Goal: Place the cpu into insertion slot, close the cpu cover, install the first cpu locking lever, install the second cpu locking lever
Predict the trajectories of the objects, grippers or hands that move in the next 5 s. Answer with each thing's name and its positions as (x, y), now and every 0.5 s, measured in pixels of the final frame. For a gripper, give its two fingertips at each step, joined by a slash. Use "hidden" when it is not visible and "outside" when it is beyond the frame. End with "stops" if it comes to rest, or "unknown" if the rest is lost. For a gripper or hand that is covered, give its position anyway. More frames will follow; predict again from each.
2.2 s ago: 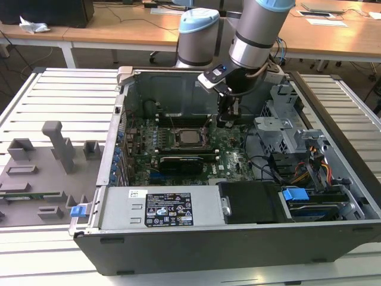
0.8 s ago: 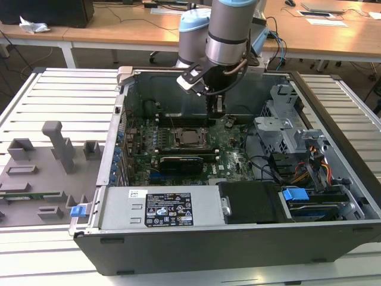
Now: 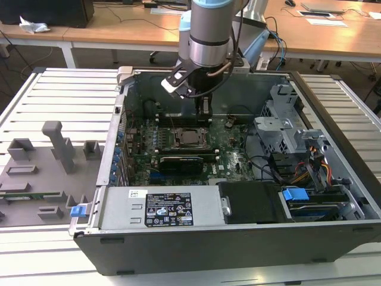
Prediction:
gripper: (201, 126)/(201, 126) (194, 128)/(194, 128) (192, 131)/(192, 131) stops

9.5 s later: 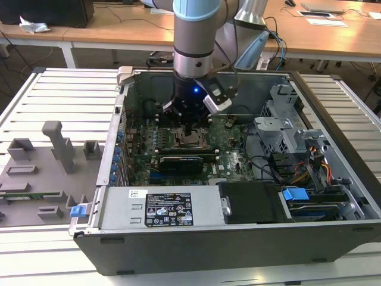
gripper: (188, 134)/(188, 134) (187, 135)/(187, 135) (183, 136)/(183, 136) (181, 138)/(181, 138) (180, 139)/(180, 139) (180, 139)/(180, 139) (180, 138)/(180, 138) (182, 138)/(181, 138) stops

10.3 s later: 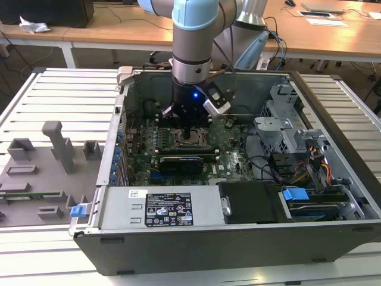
gripper: (186, 137)/(186, 137) (189, 137)/(188, 137) (192, 138)/(191, 138) (193, 137)/(193, 137) (193, 135)/(193, 135) (193, 134)/(193, 134) stops

